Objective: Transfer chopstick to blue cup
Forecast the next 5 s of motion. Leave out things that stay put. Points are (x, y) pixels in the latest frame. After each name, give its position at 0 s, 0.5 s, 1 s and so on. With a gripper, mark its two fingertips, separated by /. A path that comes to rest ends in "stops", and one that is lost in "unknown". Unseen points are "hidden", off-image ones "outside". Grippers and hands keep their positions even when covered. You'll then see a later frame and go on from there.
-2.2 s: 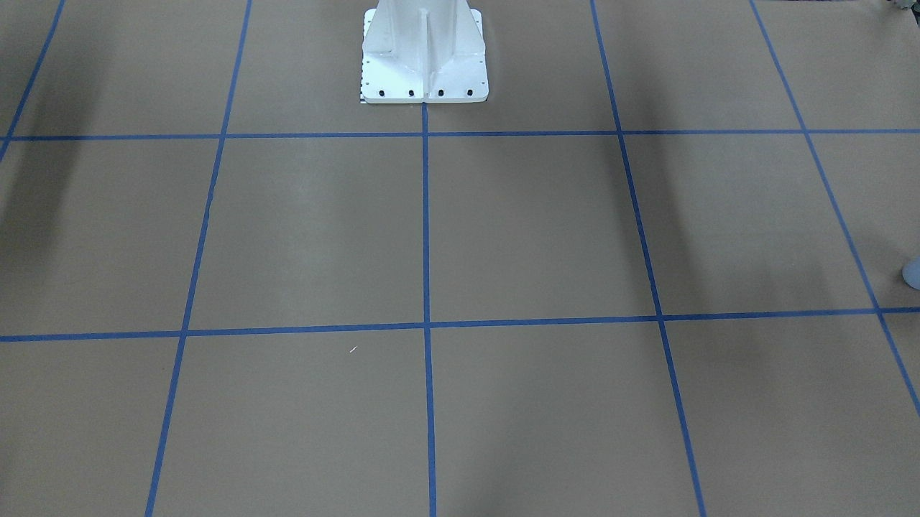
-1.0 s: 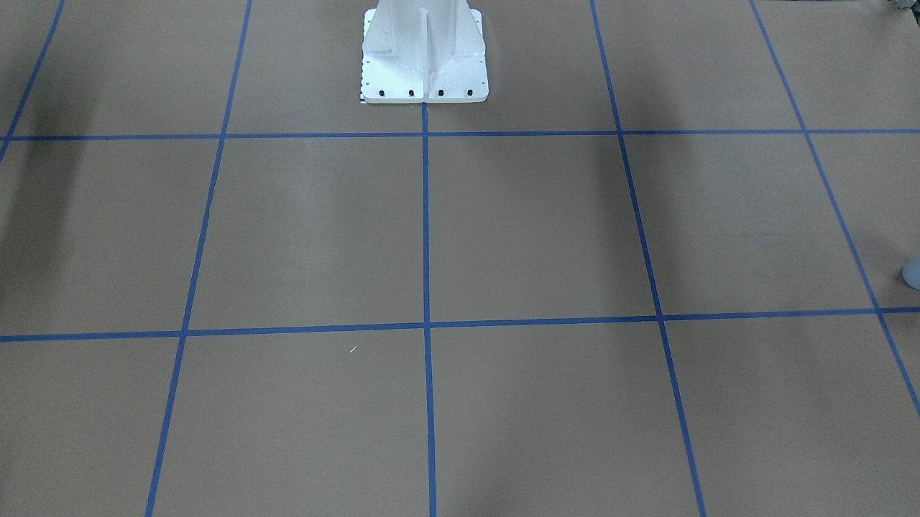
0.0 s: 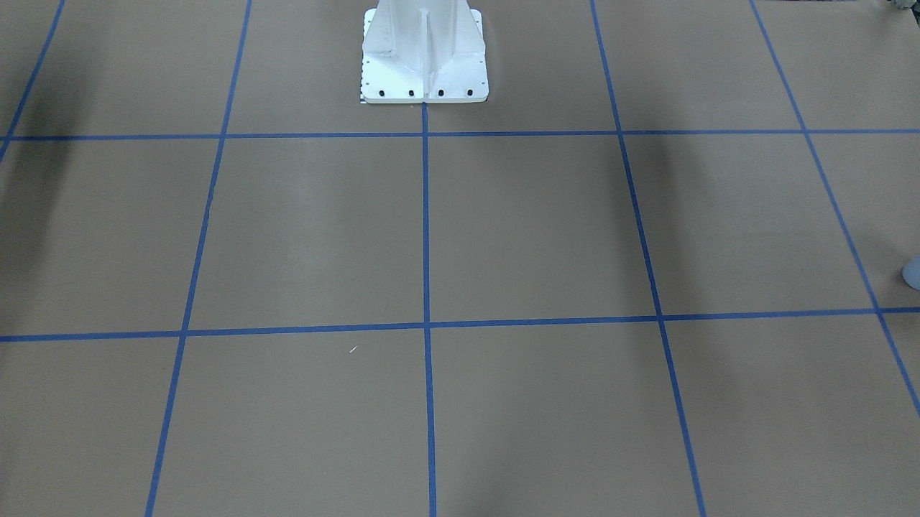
blue cup: (916, 273) (916, 273) (916, 273) (916, 273) (911, 267) (906, 260) (900, 254) (792, 250) (670, 246) (563, 225) (514, 216)
robot's left gripper: outside outside outside outside/(918, 263) outside/(917, 255) outside (913, 242)/(910, 242) (815, 237)/(812, 236) (654, 240)/(652, 239) (539, 220)/(536, 220) (481, 201)/(479, 201)

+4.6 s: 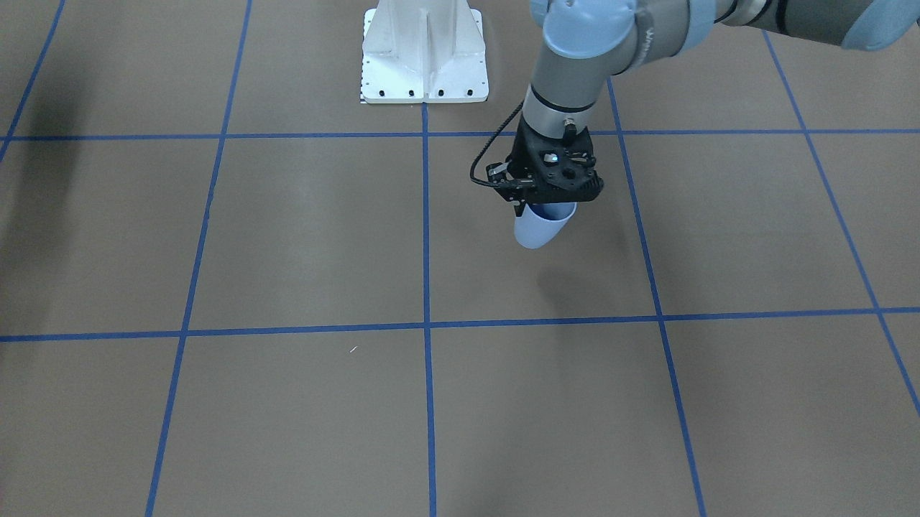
blue cup: (543, 221) (507, 215) (471, 208) (435, 201) (428, 202) stops
robot's left gripper: (523, 215)/(520, 215) (472, 200)/(469, 200) (428, 203)/(425, 204) (410, 202)/(407, 202) (406, 205)/(403, 205) (414, 200)/(381, 201) (444, 167)/(384, 162) (589, 191)/(523, 180) (781, 226)/(705, 212) outside/(871, 213) outside

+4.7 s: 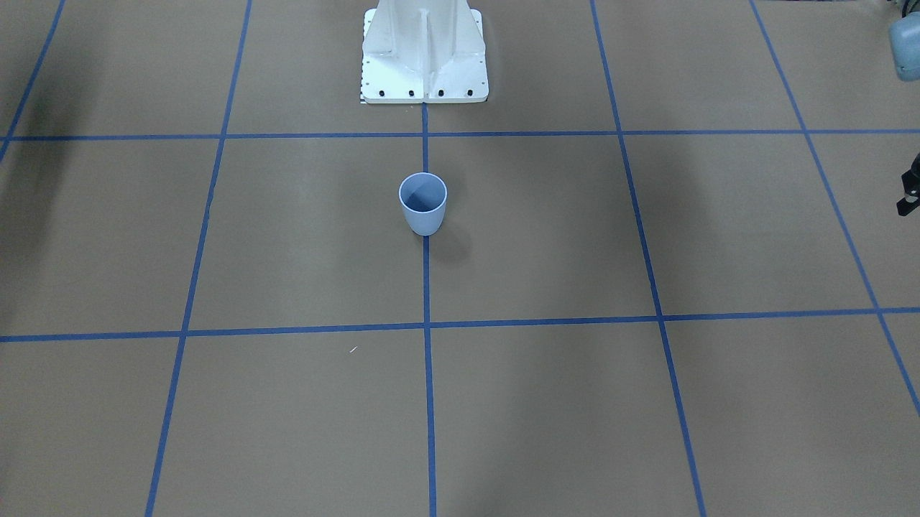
robot's left gripper: outside/(903, 216) outside outside outside/(917, 196) outside/(913, 188) stops

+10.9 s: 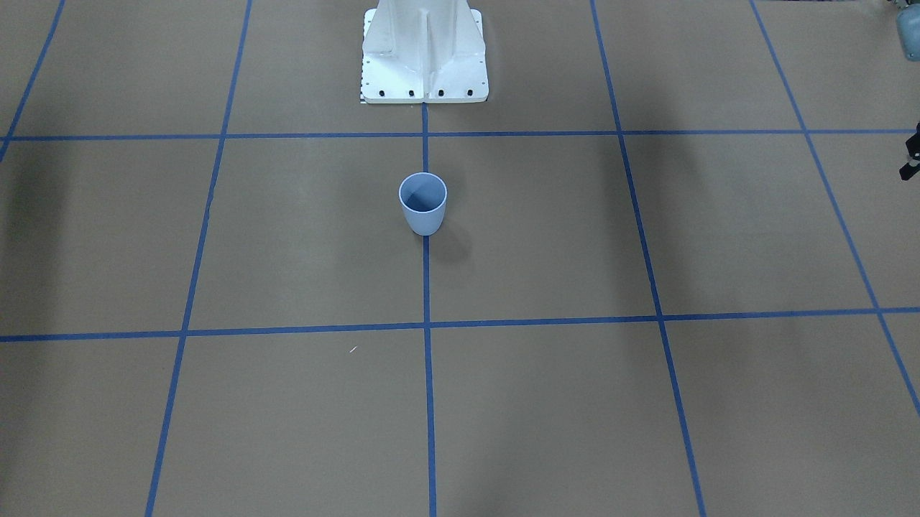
pink chopstick: hidden hidden (216, 263) (291, 230) (379, 192) (390, 189) (399, 189) (409, 190) (415, 210) stops
robot's left gripper: outside/(907, 183) outside/(905, 171) outside stops
robot's right gripper: outside outside (88, 279)/(84, 278) (278, 234)/(272, 233) (356, 193)/(350, 193) (371, 186)/(365, 184) (386, 187)/(380, 186) (400, 189)/(394, 188) (413, 191)/(393, 188) (437, 181)/(377, 173) (388, 200)/(317, 195)

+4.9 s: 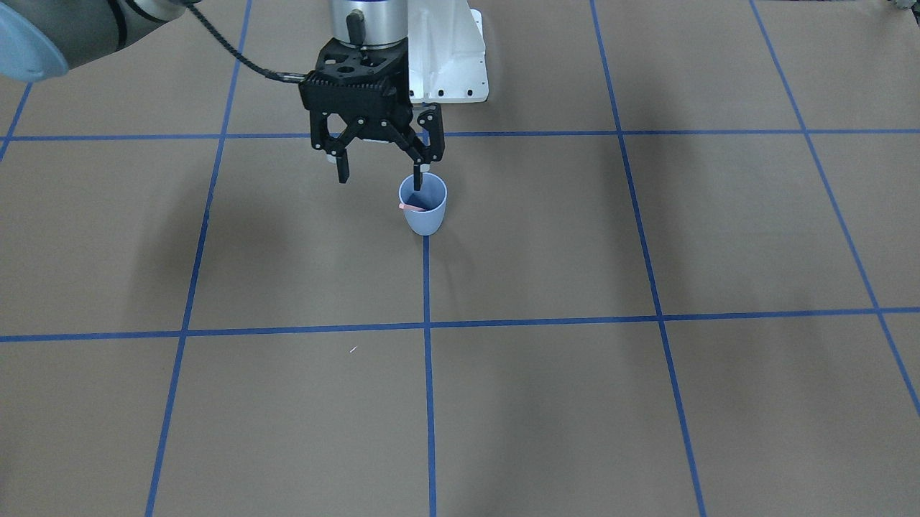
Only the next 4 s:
robot's right gripper: (416, 186)/(348, 180) (252, 267)/(167, 267) (72, 332)/outside outside outside outside outside outside outside

